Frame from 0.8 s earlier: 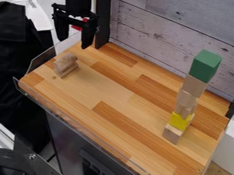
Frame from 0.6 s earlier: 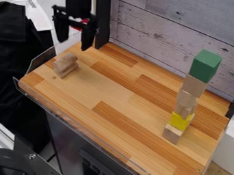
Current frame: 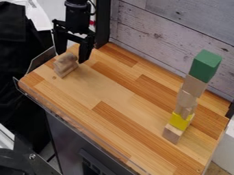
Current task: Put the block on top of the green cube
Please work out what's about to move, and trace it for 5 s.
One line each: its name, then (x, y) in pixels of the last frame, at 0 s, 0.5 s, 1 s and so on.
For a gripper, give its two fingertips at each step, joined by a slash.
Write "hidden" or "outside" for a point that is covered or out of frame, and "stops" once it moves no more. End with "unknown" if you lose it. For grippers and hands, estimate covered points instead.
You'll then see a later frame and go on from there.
rounded natural wooden block: (66, 65) (66, 65) (68, 66) hidden hidden hidden hidden (147, 7) (157, 14) (172, 18) (189, 19)
black robot gripper: (61, 53)/(82, 62) (56, 58)/(77, 67) (55, 66)/(74, 73) outside outside outside outside (125, 12)/(146, 22) (135, 18)/(156, 28) (150, 22)/(172, 33) (167, 23)/(190, 36)

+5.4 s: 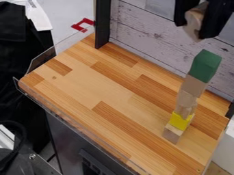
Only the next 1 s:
rounded natural wooden block: (203, 20) (205, 30) (205, 40)
black robot gripper: (180, 25)/(205, 38) (183, 34)/(207, 47) (182, 43)/(206, 57)

